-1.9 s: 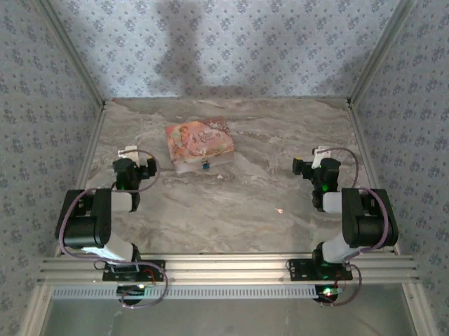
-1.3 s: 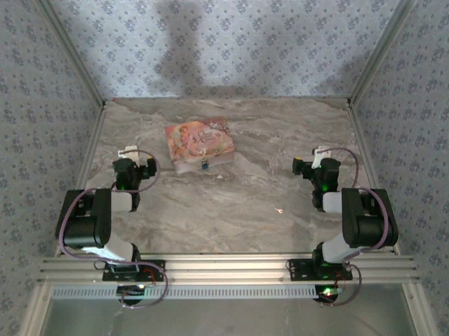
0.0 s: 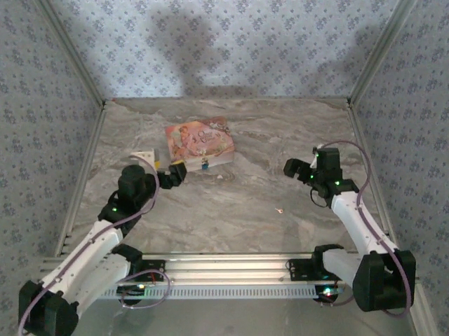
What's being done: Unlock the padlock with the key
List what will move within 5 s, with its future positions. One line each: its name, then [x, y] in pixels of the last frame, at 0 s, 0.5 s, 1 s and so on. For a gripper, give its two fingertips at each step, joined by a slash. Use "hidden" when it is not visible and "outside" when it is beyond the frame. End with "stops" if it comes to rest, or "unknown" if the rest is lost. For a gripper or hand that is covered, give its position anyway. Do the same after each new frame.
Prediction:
robot's left gripper: [159, 162]/[181, 161] [187, 168]/[209, 171] [189, 167]/[210, 170] [190, 167]/[211, 171] [190, 168]/[212, 171] [190, 168]/[211, 171] [190, 168]/[212, 171] [197, 165]/[216, 167] [229, 162]/[243, 166] [239, 164]/[250, 167] [244, 167]/[249, 168]
robot's right gripper: [289, 166]/[311, 175] [276, 197]/[295, 200] [277, 208]/[289, 210] [278, 211]/[287, 212] [278, 210]/[285, 211] [282, 211]/[285, 211] [283, 211]/[284, 211] [273, 194]/[274, 194] [259, 172]/[260, 173] [253, 173]/[253, 173] [250, 173]/[250, 173]

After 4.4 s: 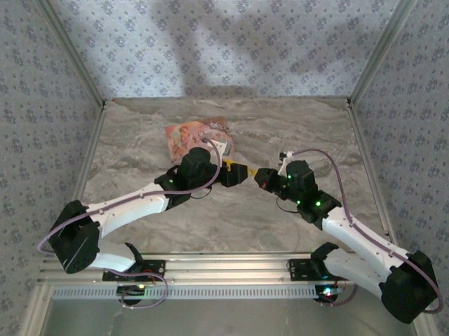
small silver key: hidden hidden hidden hidden hidden [225, 176] [224, 176] [223, 176] [225, 176] [234, 175] [255, 179]
robot's left gripper: [238, 165]/[249, 168] [243, 167]/[250, 168] [247, 167]/[247, 167] [229, 156]/[229, 156] [224, 165]/[224, 165] [224, 169]/[224, 169] [224, 169]/[225, 170] [225, 170]/[225, 170] [225, 170]/[225, 170] [211, 152]/[224, 160] [208, 141]/[227, 146]
robot's right gripper: [254, 173]/[254, 173] [251, 173]/[251, 173] [250, 173]/[250, 173] [258, 168]/[264, 170] [241, 173]/[246, 168] [224, 181]/[227, 177] [224, 180]/[226, 177] [224, 179]/[226, 176] [225, 178]/[225, 178] [235, 176]/[235, 176] [259, 183]/[259, 183]

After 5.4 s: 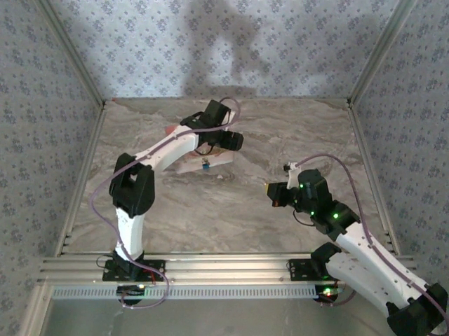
small blue padlock: [205, 164] [205, 164] [206, 165] [206, 165] hidden hidden hidden [230, 177] hidden [230, 177] [230, 177]
pink illustrated box: [200, 145] [201, 145] [205, 145] [216, 148] [227, 152] [234, 154] [240, 157] [244, 158] stops
robot's left gripper: [221, 138]/[238, 143] [224, 145]/[241, 149] [226, 146]/[243, 152] [232, 159]/[248, 166] [240, 171]/[257, 178] [253, 173]/[269, 181] [257, 173]/[273, 180] [255, 167]/[272, 175] [220, 162]/[240, 171] [200, 171]/[219, 177] [198, 173]/[217, 179]
robot's right gripper: [267, 186]/[267, 186] [270, 187]/[270, 187] [277, 188]/[277, 188] [289, 188]/[289, 189] [292, 188]/[293, 188] [293, 189]/[294, 189] [293, 189]/[294, 189] [293, 188]/[294, 188] [283, 182]/[283, 182] [258, 172]/[259, 172] [251, 166]/[252, 166]

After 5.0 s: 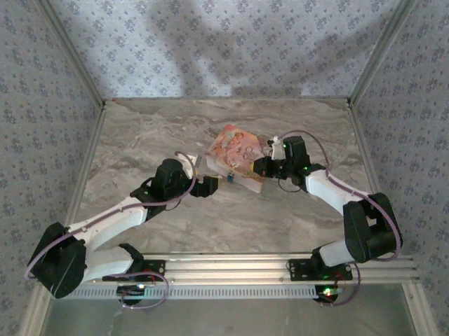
robot's left gripper: [198, 173]/[217, 179] [207, 181]/[221, 187] [217, 181]/[229, 187] [222, 178]/[233, 185] [227, 176]/[236, 182] [230, 179]/[237, 183] [232, 179]/[237, 183] [232, 179]/[237, 182] [231, 178]/[237, 180] [232, 177]/[237, 179] [234, 179]/[238, 180]

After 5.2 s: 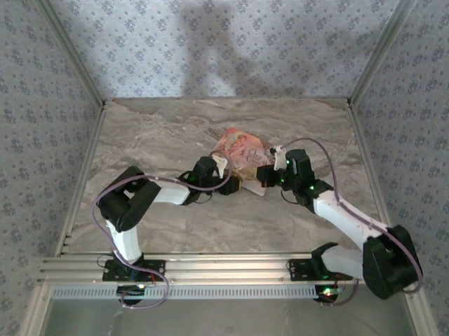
small silver key: hidden hidden [250, 194] [250, 193] [250, 191] [249, 190] [248, 189] [248, 188] [247, 186] [247, 184] [247, 181]
robot's right gripper: [256, 170]/[256, 170] [255, 193]/[256, 193] [252, 199]/[252, 199] [251, 198]/[252, 198] [251, 196]/[252, 195] [250, 194]/[250, 194] [250, 194]/[250, 193] [249, 192]/[250, 192] [248, 191]/[249, 191] [248, 189]/[248, 188] [248, 184]/[248, 184]

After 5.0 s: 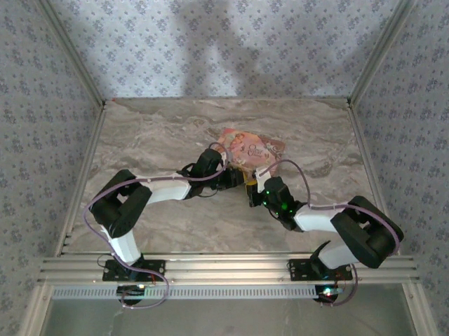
small silver key: [247, 181] [247, 176] [246, 174] [246, 178] [246, 181] [245, 183] [240, 184] stops
robot's left gripper: [242, 181]/[245, 180] [243, 177]/[246, 176] [242, 174]/[245, 172] [242, 177]/[245, 175] [241, 182]/[246, 179] [236, 187]/[245, 182] [227, 186]/[234, 180] [230, 185]/[235, 179] [232, 183]/[234, 179] stops
robot's right gripper: [248, 184]/[248, 183] [248, 179]/[248, 179] [247, 175]/[247, 175] [246, 180]/[247, 180] [246, 185]/[246, 185] [244, 187]/[245, 187] [240, 186]/[240, 186] [237, 187]/[237, 187] [236, 186]/[236, 186] [234, 185]/[236, 186] [240, 185]/[247, 186]

